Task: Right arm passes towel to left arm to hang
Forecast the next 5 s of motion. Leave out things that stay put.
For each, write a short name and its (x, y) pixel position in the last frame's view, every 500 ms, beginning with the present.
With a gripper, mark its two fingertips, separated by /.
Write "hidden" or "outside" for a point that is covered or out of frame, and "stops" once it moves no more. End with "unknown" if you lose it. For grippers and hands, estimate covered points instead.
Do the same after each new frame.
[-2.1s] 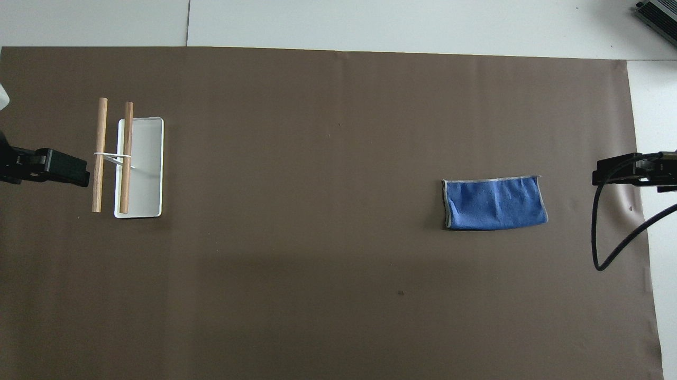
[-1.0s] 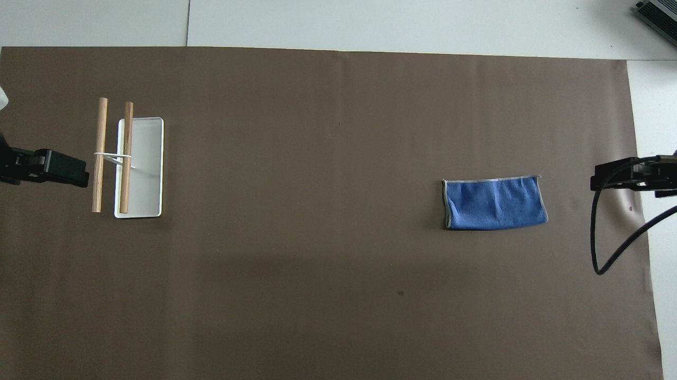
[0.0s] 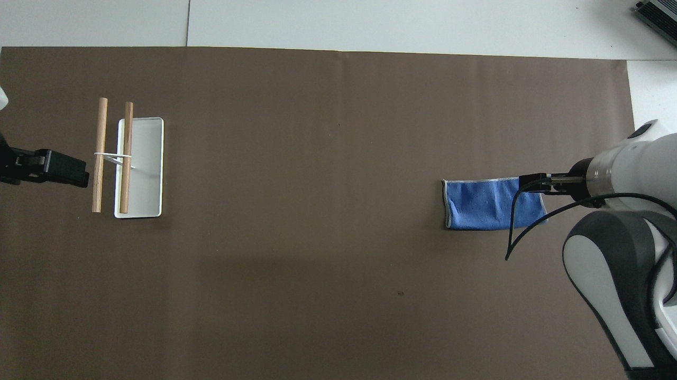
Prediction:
blue towel: (494, 203) (494, 203) (494, 203) (494, 203) (494, 202) (491, 201) (479, 194) (452, 183) (396, 171) (334, 164) (291, 164)
robot's left gripper: (82, 179)/(18, 177) (82, 179)/(18, 177) (82, 179)/(18, 177) (82, 179)/(18, 177) (82, 179)/(18, 177) (82, 179)/(18, 177) (82, 179)/(18, 177) (82, 179)/(18, 177) (82, 180)/(18, 177) (136, 169)/(82, 175) (231, 167)/(195, 199)
robot's right gripper: (571, 188)/(523, 186) (570, 189)/(523, 187) (541, 185)/(499, 183) (515, 183)/(479, 182) (508, 188)/(473, 189) (498, 189)/(481, 189) (478, 185)/(477, 185) (461, 164)/(460, 164) (403, 154)/(402, 154) (348, 145)/(348, 143) (308, 147)/(308, 146)

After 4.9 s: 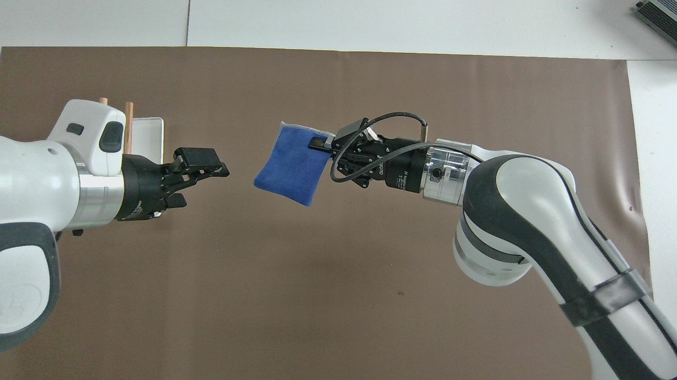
blue towel: (292, 164) (289, 165) (290, 164) (293, 162) (277, 159) (221, 155) (156, 143) (129, 145) (111, 142) (112, 141) (125, 142)
robot's left gripper: (221, 170)/(181, 197) (264, 158)/(246, 203) (269, 143)/(272, 184) (272, 159)/(272, 160) (264, 150)/(264, 151) (196, 120)/(197, 121) (119, 114)/(120, 115) (92, 123)/(93, 124) (44, 128)/(54, 136) (12, 119)/(53, 154) outside/(18, 140)
robot's right gripper: (312, 146)/(311, 144) (307, 148)/(307, 146) (307, 148)/(307, 146) (308, 147)/(308, 145) (315, 150)/(312, 137) (375, 155)/(347, 134) (455, 144)/(413, 138) (531, 155)/(482, 146) (622, 166)/(565, 157) (652, 179)/(594, 170) (676, 185)/(617, 174)

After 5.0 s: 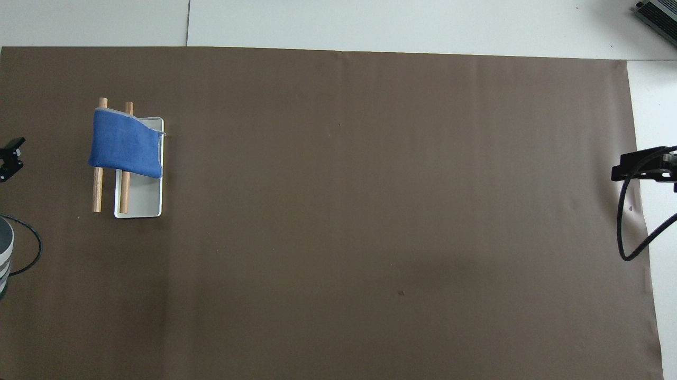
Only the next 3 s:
robot's left gripper: outside/(14, 137) (36, 56)/(46, 100) (84, 24)/(63, 56) (93, 70)/(37, 76) (97, 134)/(37, 129) (73, 174)/(9, 168) (82, 180)/(19, 173)
robot's right gripper: (675, 185)/(617, 174) (668, 186)/(610, 176) (673, 181)/(612, 172) (663, 181)/(602, 171) stops

